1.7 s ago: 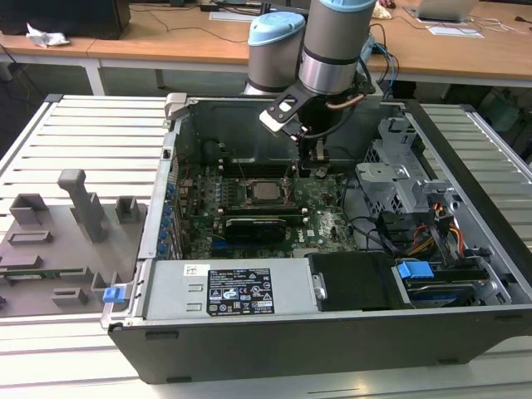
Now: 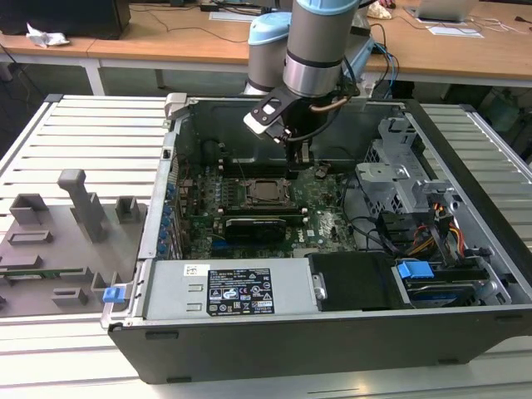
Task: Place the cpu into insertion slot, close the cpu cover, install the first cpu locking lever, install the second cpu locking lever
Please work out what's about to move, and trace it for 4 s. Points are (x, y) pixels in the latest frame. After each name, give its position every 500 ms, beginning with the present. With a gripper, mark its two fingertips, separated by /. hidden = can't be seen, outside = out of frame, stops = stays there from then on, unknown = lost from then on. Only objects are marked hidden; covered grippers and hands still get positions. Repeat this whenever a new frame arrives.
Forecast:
gripper: (291, 178)/(291, 178) (286, 179)/(286, 179) (278, 179)/(278, 179) (272, 179)/(272, 179) (270, 179)/(270, 179) stops

